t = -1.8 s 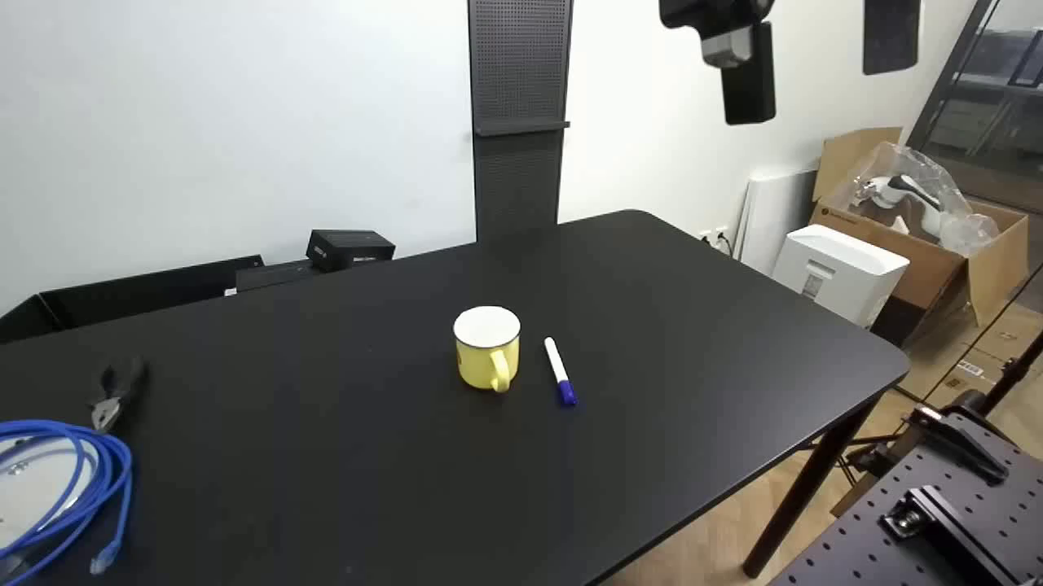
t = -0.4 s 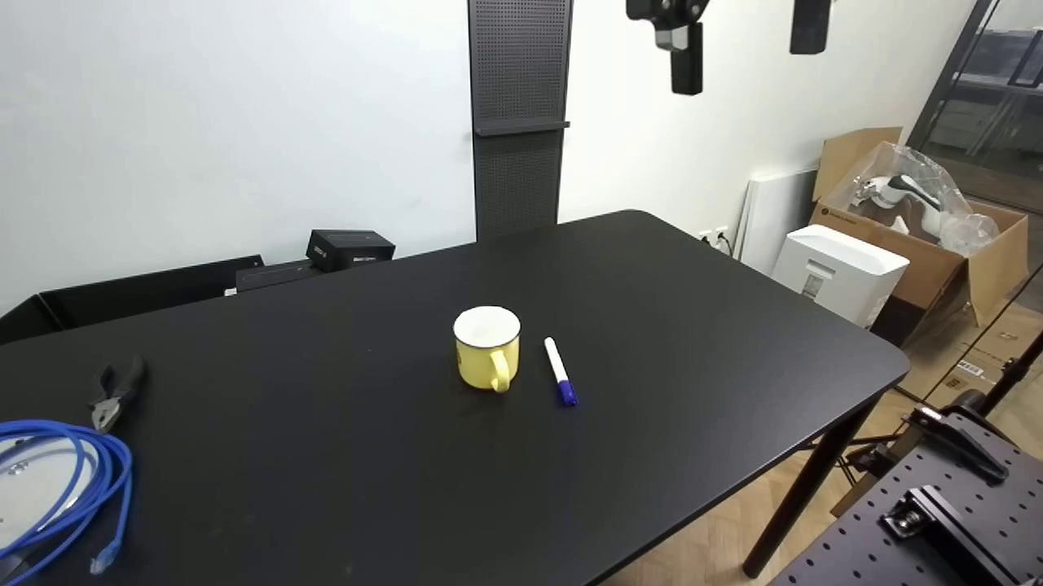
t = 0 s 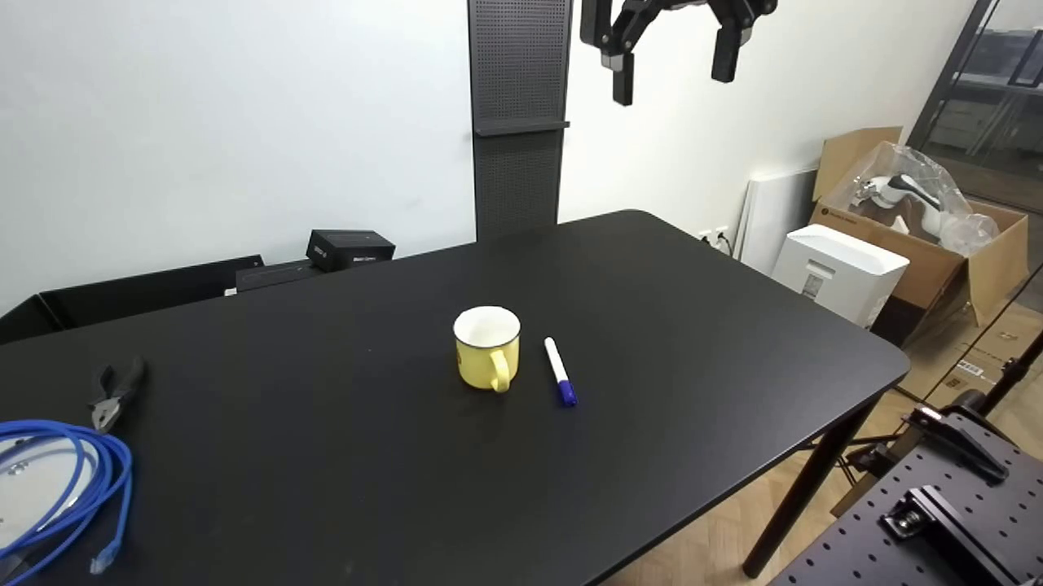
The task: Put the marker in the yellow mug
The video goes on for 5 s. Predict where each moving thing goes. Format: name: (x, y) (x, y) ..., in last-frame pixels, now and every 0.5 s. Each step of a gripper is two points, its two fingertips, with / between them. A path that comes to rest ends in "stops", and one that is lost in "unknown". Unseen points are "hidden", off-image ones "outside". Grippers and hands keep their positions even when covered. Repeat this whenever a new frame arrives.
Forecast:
gripper: (716, 79)/(625, 99) (686, 147)/(607, 162) (667, 143)/(589, 155) (624, 199)/(554, 203) (614, 254)/(550, 258) (610, 291)/(547, 294) (604, 299)/(544, 303) (601, 308)/(542, 313) (600, 327)/(543, 331) (608, 336)/(552, 341) (614, 352)/(558, 358)

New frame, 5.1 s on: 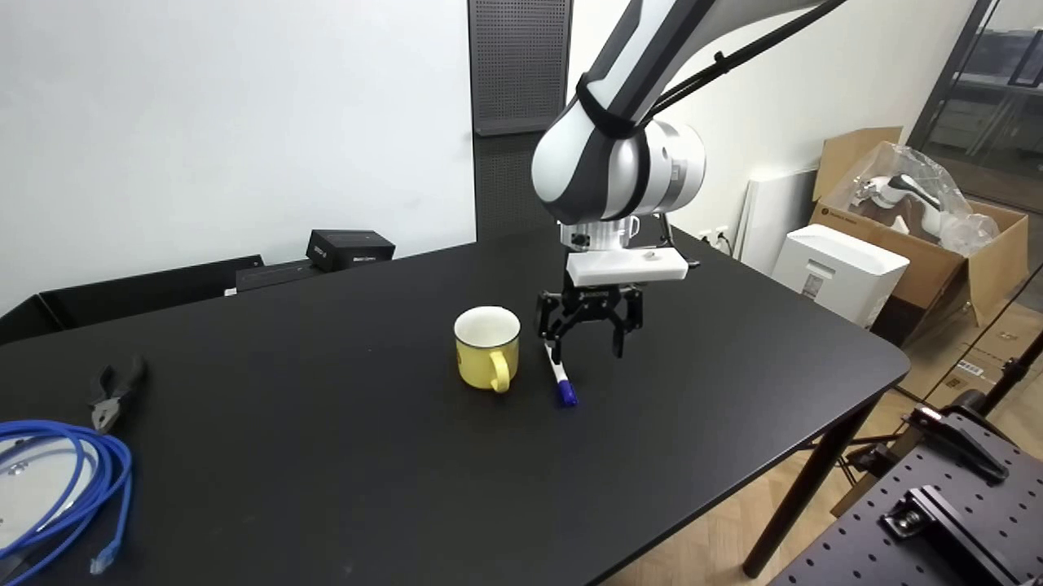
white marker with blue cap: (559, 371) (559, 371) (559, 371) (559, 371) (559, 371) (562, 371) (568, 360) (567, 316) (568, 278) (568, 258) (569, 253)
gripper: (615, 355)/(559, 362) (617, 358)/(561, 365) (617, 358)/(561, 364) (612, 362)/(557, 369) (599, 366)/(552, 372) (578, 369)/(558, 372) (571, 367)/(561, 368) (563, 315)/(553, 316) (572, 277)/(560, 280) (569, 251)/(555, 255) (571, 257)/(558, 260)

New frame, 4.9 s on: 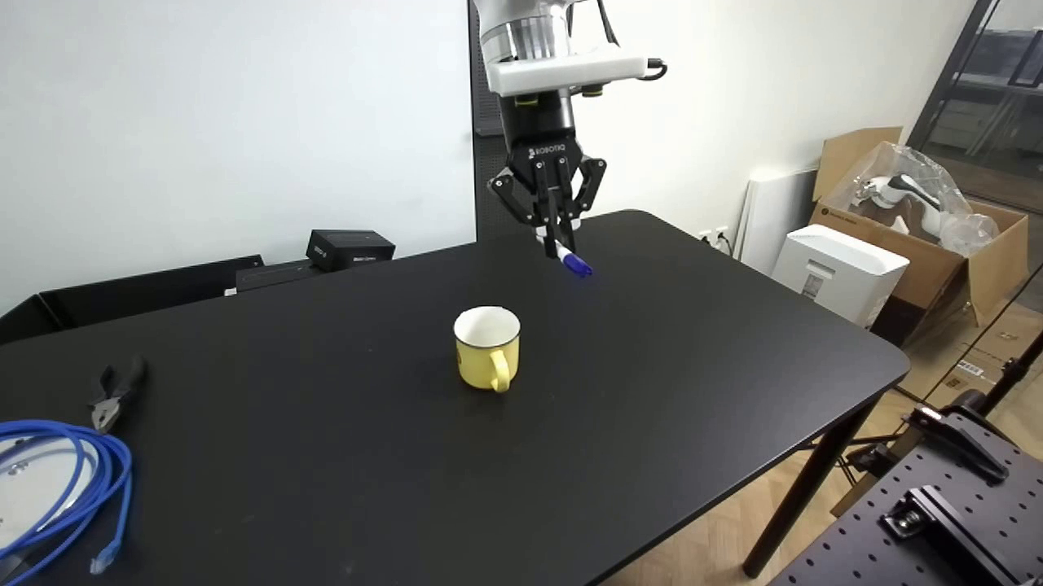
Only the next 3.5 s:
white marker with blue cap: (564, 252) (580, 253) (575, 243) (547, 257) (539, 272) (534, 287) (532, 294) (529, 301)
gripper: (567, 254)/(553, 257) (584, 254)/(571, 258) (577, 245)/(567, 251) (547, 259)/(539, 266) (540, 274)/(533, 281) (537, 290)/(530, 296) (534, 296)/(527, 303) (530, 304)/(524, 311)

